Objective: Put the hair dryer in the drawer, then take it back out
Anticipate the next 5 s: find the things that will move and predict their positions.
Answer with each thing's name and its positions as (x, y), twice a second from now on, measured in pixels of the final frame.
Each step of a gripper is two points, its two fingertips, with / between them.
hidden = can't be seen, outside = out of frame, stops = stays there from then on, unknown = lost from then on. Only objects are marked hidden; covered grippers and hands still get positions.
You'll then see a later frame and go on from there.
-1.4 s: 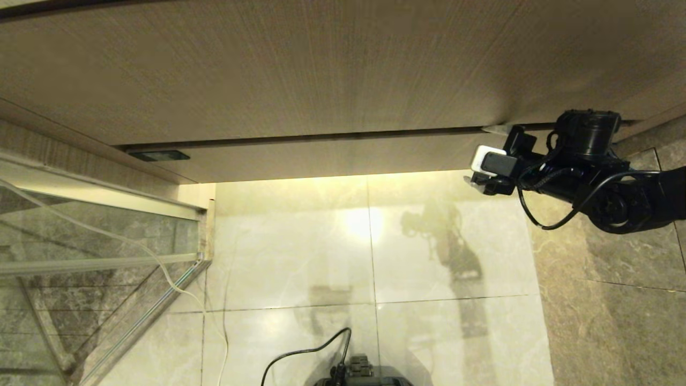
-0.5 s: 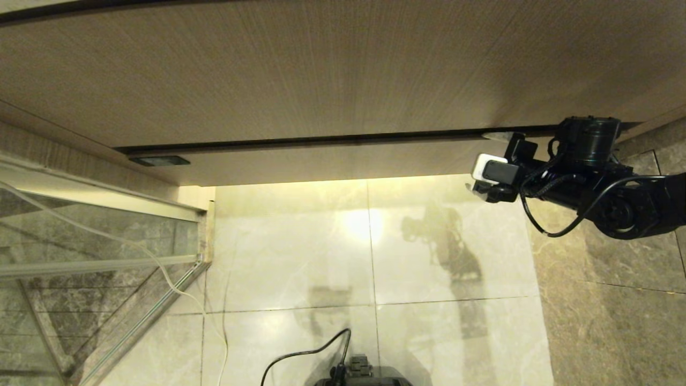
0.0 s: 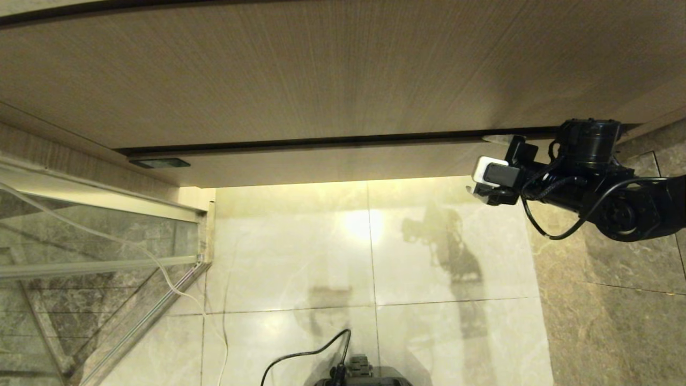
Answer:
robot's right gripper: (466, 202)/(478, 155) (468, 216)/(477, 169) (474, 209)/(484, 162) (478, 203)/(489, 154) (473, 199)/(485, 147) (471, 187)/(487, 135) (468, 187)/(483, 135) (464, 180)/(480, 130) (461, 177)/(478, 128) (459, 179)/(475, 131) (461, 183)/(476, 136)

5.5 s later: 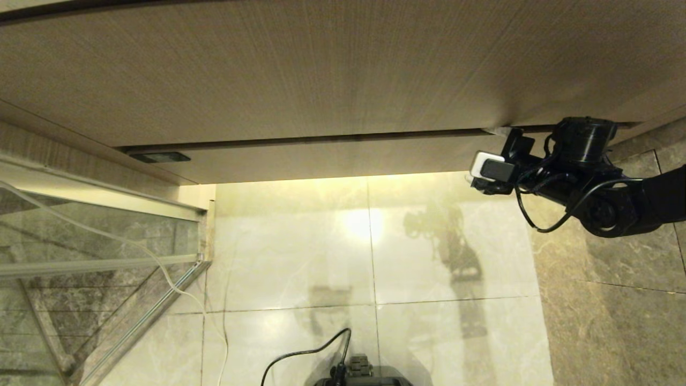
light wooden drawer: (373, 157) (374, 162) (375, 172) (376, 176) (376, 177) (376, 180) (378, 187) (379, 199) (381, 214) (384, 233) (385, 241)
robot's right gripper: (467, 184)/(482, 139) (474, 201)/(483, 156) (476, 209)/(484, 164) (480, 214)/(486, 168) (493, 220)/(494, 171) (489, 219)/(490, 167) (513, 211)/(515, 155) (569, 238)/(563, 169) (596, 261)/(589, 184) (620, 250)/(630, 163) outside

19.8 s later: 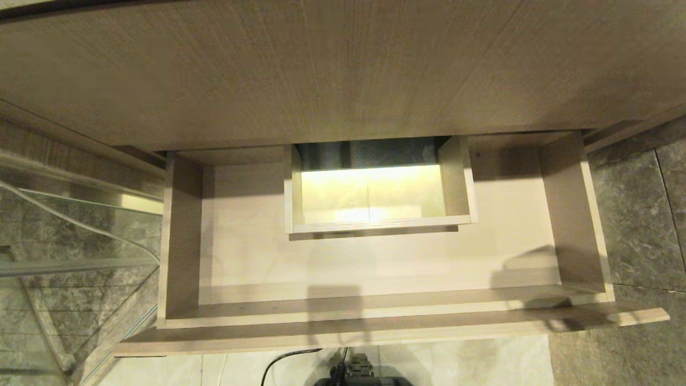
white hair dryer: hidden hidden (681, 255) (668, 248) (650, 236) (626, 220) (605, 213) (598, 225) (594, 239) (580, 244) (565, 256)
robot's right gripper: outside outside outside outside outside outside (682, 198)/(683, 193) (671, 212)/(672, 207) (668, 225)/(668, 220) (649, 234)/(648, 229) (632, 248)/(631, 244)

